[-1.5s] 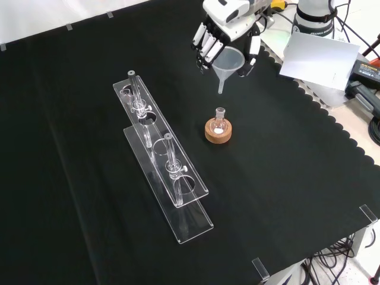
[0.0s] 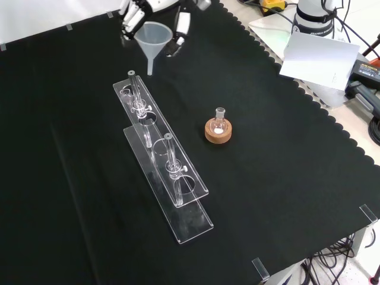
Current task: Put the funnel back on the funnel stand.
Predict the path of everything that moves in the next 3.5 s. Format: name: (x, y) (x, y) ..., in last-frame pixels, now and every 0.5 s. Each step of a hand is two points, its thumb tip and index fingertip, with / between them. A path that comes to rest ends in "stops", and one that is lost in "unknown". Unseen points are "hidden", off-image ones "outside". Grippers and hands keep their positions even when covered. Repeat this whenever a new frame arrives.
translucent plastic funnel: (153, 41) (134, 40) (129, 55) (128, 60) (129, 70) (128, 76) (128, 79) (128, 82)
five-fingered robot hand: (170, 55)/(125, 43) (151, 55)/(107, 44) (146, 67)/(103, 58) (145, 73)/(102, 64) (146, 81)/(103, 75) (149, 82)/(103, 77) (163, 72)/(111, 63) (176, 62)/(118, 49)

